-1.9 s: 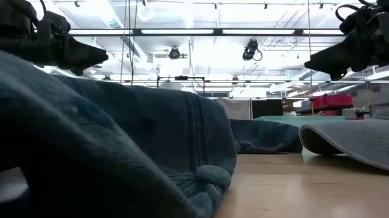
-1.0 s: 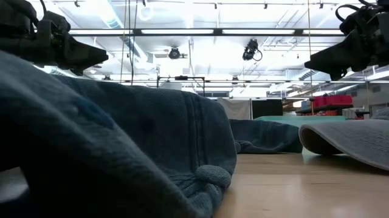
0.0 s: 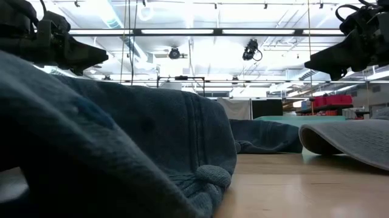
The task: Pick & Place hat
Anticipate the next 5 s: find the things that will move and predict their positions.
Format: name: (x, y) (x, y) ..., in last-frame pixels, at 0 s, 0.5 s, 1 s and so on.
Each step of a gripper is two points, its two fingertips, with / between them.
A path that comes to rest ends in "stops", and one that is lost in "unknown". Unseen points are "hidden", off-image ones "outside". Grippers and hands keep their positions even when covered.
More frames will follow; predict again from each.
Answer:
robot's left gripper: (108, 58)/(106, 54) (108, 58)/(106, 54) (108, 58)/(106, 54) (108, 58)/(106, 54) (108, 58)/(106, 55) (108, 58)/(106, 54) (108, 58)/(106, 54) (108, 57)/(106, 55) (108, 56)/(106, 54) (108, 49)/(106, 43) (106, 21)/(104, 13)
robot's right gripper: (309, 60)/(304, 67) (309, 60)/(304, 67) (309, 60)/(304, 67) (309, 60)/(304, 67) (309, 60)/(304, 67) (309, 60)/(304, 67) (309, 60)/(304, 67) (309, 60)/(304, 67) (309, 60)/(304, 67) (309, 60)/(304, 67) (302, 40)/(300, 46)

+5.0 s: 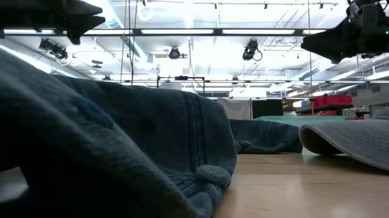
dark blue cap: (258, 137) (258, 137) (258, 137) (257, 137) (243, 86) (281, 64) (299, 96) (299, 114) (287, 122) (280, 126) (280, 126)
teal plastic bin: (297, 131) (297, 131) (297, 131) (297, 131) (297, 131) (297, 131) (297, 131) (297, 131) (288, 131) (283, 131) (283, 131)
robot's left gripper: (106, 21)/(104, 13) (126, 24)/(126, 17) (132, 25)/(133, 18) (135, 31)/(136, 24) (135, 31)/(136, 24) (135, 30)/(136, 23) (135, 30)/(136, 23) (135, 30)/(136, 23) (135, 30)/(136, 23) (135, 33)/(136, 26) (135, 37)/(136, 29)
robot's right gripper: (302, 40)/(300, 46) (296, 9)/(291, 18) (242, 65)/(240, 69) (228, 127)/(226, 125) (229, 92)/(229, 93) (282, 65)/(282, 65) (287, 102)/(287, 102) (281, 103)/(281, 103) (269, 109)/(268, 107) (276, 106)/(273, 100) (266, 82)/(263, 76)

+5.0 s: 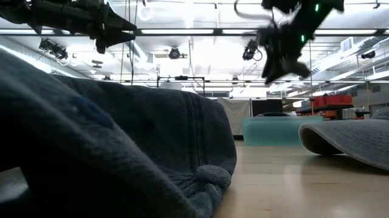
gray cap: hidden hidden hidden hidden hidden hidden hidden hidden (134, 56) (160, 97) hidden
robot's left gripper: (135, 37)/(136, 29) (136, 33)/(135, 25) (136, 31)/(134, 21) (135, 20)/(128, 9) (135, 69)/(132, 57) (83, 107)/(79, 100) (63, 120)/(58, 117) (97, 77)/(97, 77) (138, 42)/(138, 42) (154, 86)/(154, 86) (149, 93)/(149, 93)
robot's right gripper: (266, 82)/(263, 76) (258, 59)/(254, 61) (249, 52)/(247, 57) (261, 58)/(258, 63) (262, 52)/(257, 57) (262, 52)/(257, 57) (262, 52)/(257, 57) (262, 53)/(256, 57) (261, 52)/(256, 57) (255, 47)/(249, 51) (261, 63)/(254, 66)

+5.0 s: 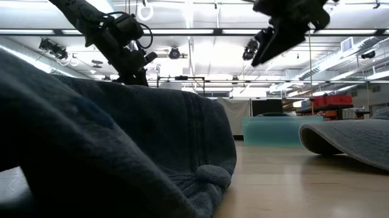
gray cap: (365, 139) (365, 139) (365, 139) (365, 139) (365, 139) (360, 138) (335, 130) (299, 114) (254, 91) (210, 69) (190, 68)
robot's left gripper: (149, 93)/(149, 93) (135, 104)/(135, 104) (146, 98)/(144, 100) (157, 85)/(157, 86) (163, 78)/(163, 79) (164, 77)/(164, 77) (168, 73)/(168, 73) (176, 62)/(175, 60) (178, 53)/(180, 53) (179, 48)/(182, 48) (177, 52)/(180, 51)
robot's right gripper: (261, 63)/(254, 66) (252, 64)/(247, 67) (254, 65)/(250, 69) (276, 57)/(270, 64) (368, 62)/(345, 78) outside/(380, 125) (370, 113)/(368, 113) (264, 83)/(264, 83) (223, 58)/(224, 58) (218, 56)/(218, 57) (206, 48)/(207, 48)

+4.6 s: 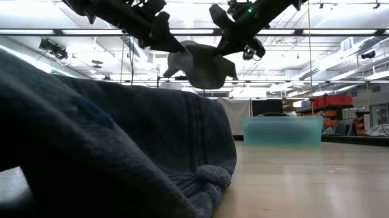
blue denim cap: (103, 145) (103, 145) (103, 145) (103, 145) (103, 145) (103, 145) (103, 145) (103, 145) (104, 146) (104, 146) (124, 93)
gray cap: (201, 64) (188, 69) (174, 75) (160, 80) hidden hidden hidden hidden hidden hidden hidden
robot's left gripper: (178, 49)/(182, 49) (177, 51)/(180, 52) (178, 54)/(178, 54) (155, 67)/(155, 67) (128, 81)/(128, 81) (124, 93)/(125, 93) (131, 94)/(135, 95) (132, 74)/(136, 74) stops
robot's right gripper: (215, 54)/(215, 54) (206, 47)/(206, 48) (208, 50)/(208, 51) (215, 62)/(221, 64) (217, 64)/(223, 67) (219, 66)/(225, 68) (220, 59)/(219, 65) (209, 28)/(197, 43) (188, 75)/(176, 93) (190, 95)/(179, 106) (172, 48)/(171, 49)

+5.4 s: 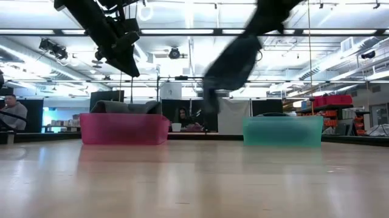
blue denim cap: (230, 70) (294, 87) (275, 92) (278, 106) (283, 110) stops
robot's left gripper: (134, 74)/(137, 74) (134, 74)/(137, 74) (134, 74)/(137, 74) (134, 74)/(137, 74) (132, 64)/(135, 64) (90, 11)/(90, 6) (93, 24)/(91, 19) (92, 14)/(89, 9) (97, 21)/(95, 17) (104, 35)/(102, 31) (104, 40)/(103, 36)
robot's right gripper: (239, 39)/(239, 39) (291, 56)/(291, 56) (273, 55)/(273, 55) (294, 94)/(295, 94) (287, 66)/(292, 67) (292, 18)/(294, 22) (290, 23)/(287, 29) (303, 35)/(300, 38) (305, 52)/(303, 53) (306, 53)/(303, 54) (307, 64)/(305, 65)

